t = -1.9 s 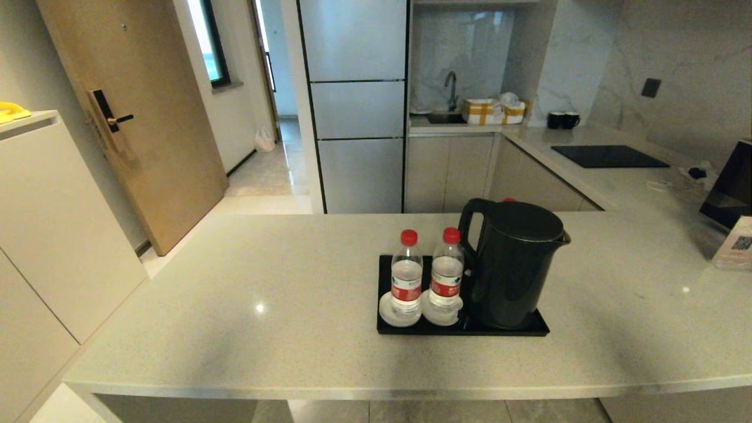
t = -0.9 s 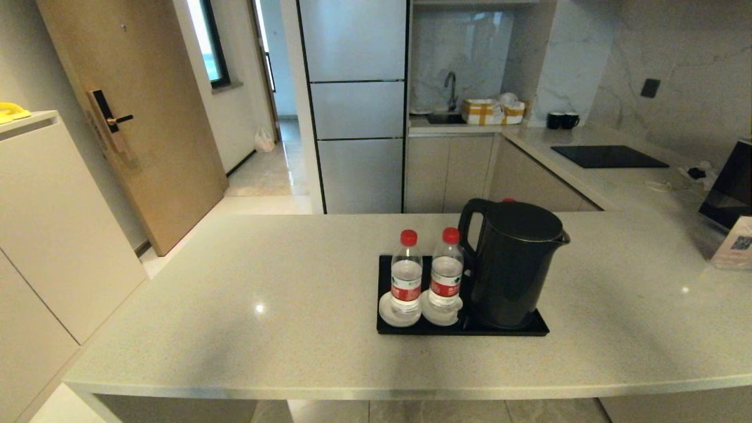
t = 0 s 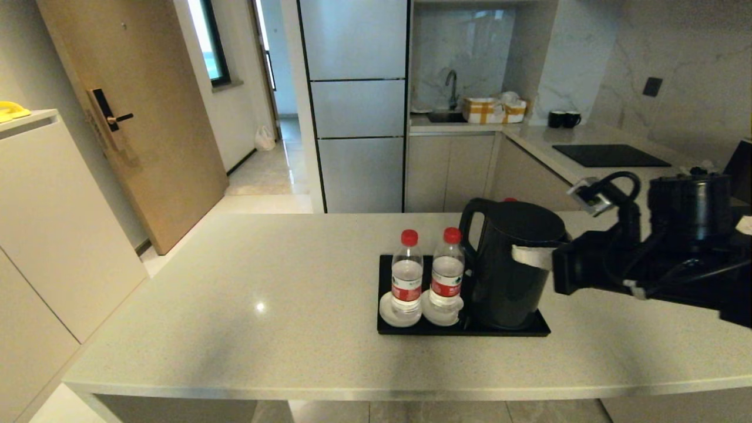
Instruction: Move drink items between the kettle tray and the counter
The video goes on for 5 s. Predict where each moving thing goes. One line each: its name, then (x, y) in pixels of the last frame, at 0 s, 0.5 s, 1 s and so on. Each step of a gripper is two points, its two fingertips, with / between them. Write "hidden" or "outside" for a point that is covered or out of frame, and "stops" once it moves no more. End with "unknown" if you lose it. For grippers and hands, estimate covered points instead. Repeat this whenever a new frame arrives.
red-capped water bottle: (407, 275) (407, 275) (407, 275) (407, 275) (407, 275) (407, 275) (407, 275) (407, 275) (407, 275) (407, 275) (411, 261)
robot's right gripper: (510, 261)/(511, 261) (446, 295)/(446, 295) (428, 299)/(429, 298) (415, 288)/(429, 280) (393, 273)/(425, 257) (387, 283)/(426, 265) (385, 284)/(425, 266) (384, 292)/(425, 274) (381, 296)/(422, 279) (376, 294)/(417, 279) (384, 291)/(412, 281)

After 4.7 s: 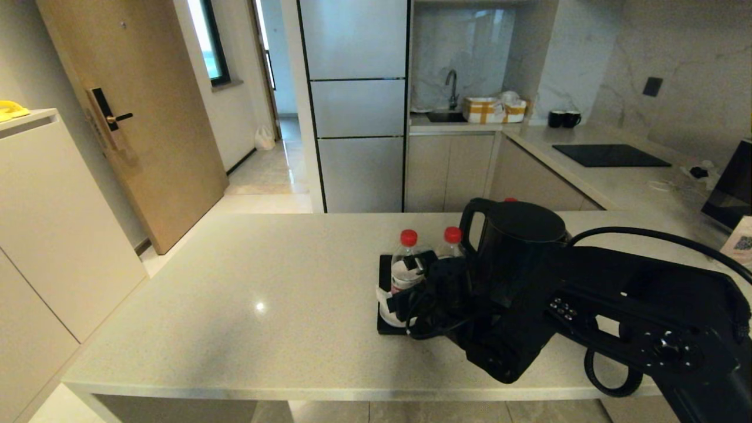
red-capped water bottle: (407, 275) (413, 253) (419, 232) (435, 204) (574, 110) (691, 107) (672, 166) (641, 216) (633, 233) (624, 236) (615, 238)
robot's right gripper: (377, 293)/(418, 278) (387, 290)/(409, 282) (390, 277)/(411, 271) (408, 225)/(433, 220) (544, 124)/(573, 129) (663, 123)/(697, 129) (638, 181)/(667, 183) (620, 230)/(644, 237) (612, 237)/(636, 243) (603, 247)/(626, 252) (603, 250)/(626, 254)

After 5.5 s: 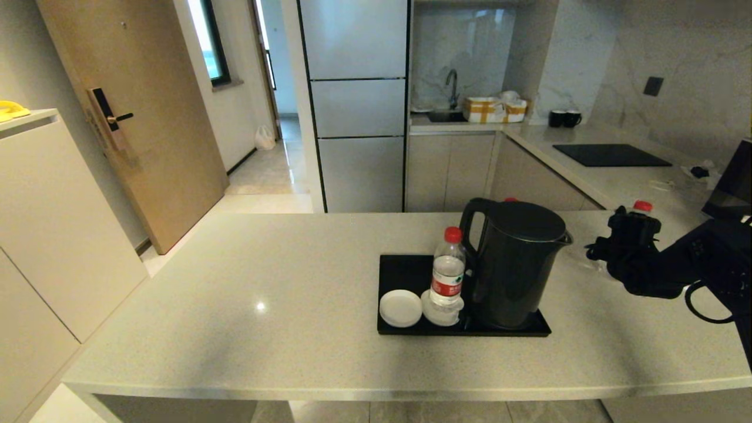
robot's right gripper: (598, 246)/(635, 255) (594, 242)/(638, 251) (575, 220)/(625, 229) (540, 194)/(596, 197) (533, 199)/(570, 198) (534, 214)/(535, 214) (488, 249)/(489, 248) (463, 276)/(464, 275) (448, 294)/(475, 287) (432, 286)/(472, 280) (425, 288)/(467, 282)

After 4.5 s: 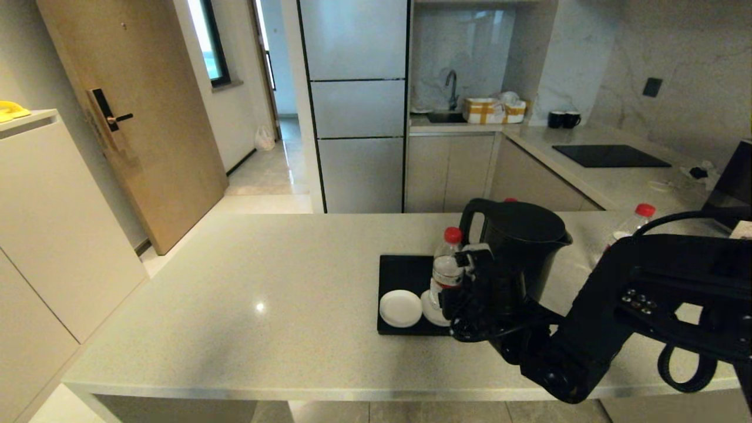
red-capped water bottle: (447, 273) (447, 273) (447, 273) (448, 272) (449, 271) (452, 259) (466, 225) (536, 150) (622, 108) (658, 161) (717, 227)
small white saucer: (401, 308) (401, 308) (401, 308) (401, 308) (401, 307) (401, 299) (402, 291) stops
small white saucer: (442, 307) (442, 307) (442, 307) (442, 307) (442, 306) (443, 297) (445, 288) stops
robot's right gripper: (432, 287)/(471, 280) (425, 287)/(468, 281) (426, 281)/(469, 276) (427, 282)/(466, 277) (435, 280)/(456, 278) (437, 264)/(459, 261) (439, 237)/(464, 235) (508, 156)/(537, 161) (592, 117)/(623, 125) (606, 180)/(635, 186) (704, 235)/(736, 245)

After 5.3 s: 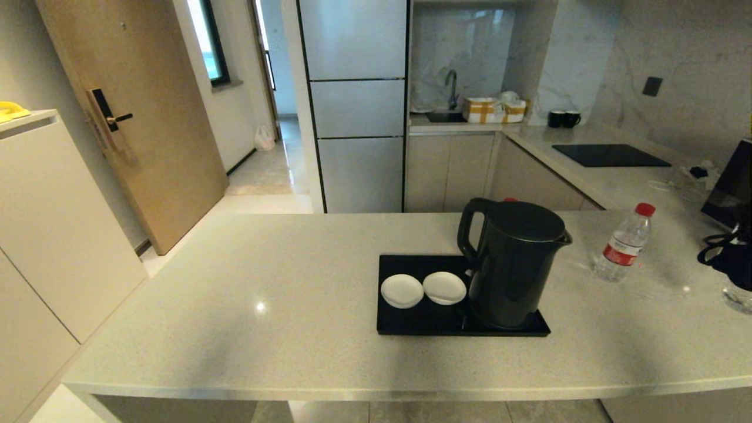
red-capped water bottle: (747, 273) hidden hidden hidden hidden hidden hidden (745, 297) (745, 297) hidden hidden
robot's right gripper: (735, 269)/outside (746, 279)/outside (734, 287)/outside (732, 293)/outside (732, 294)/outside (724, 290)/outside (702, 290)/outside (620, 268)/(683, 288) (594, 270)/(623, 278) (621, 255)/(623, 256) (633, 242)/(634, 242)

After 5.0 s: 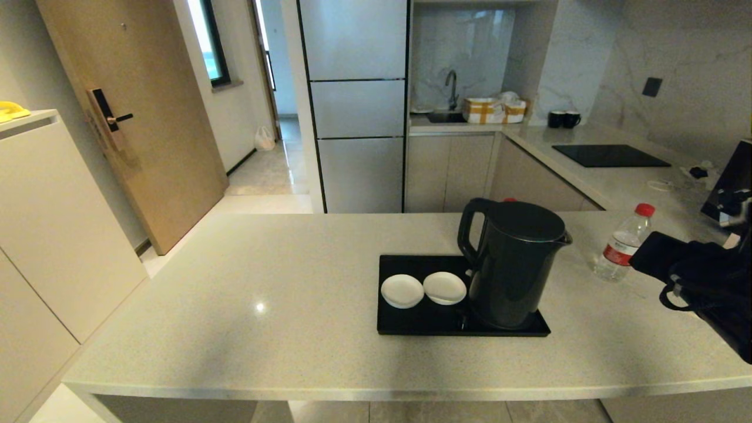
robot's right gripper: (633, 242)/(634, 242) (681, 241)/(683, 241) outside outside outside outside outside stops

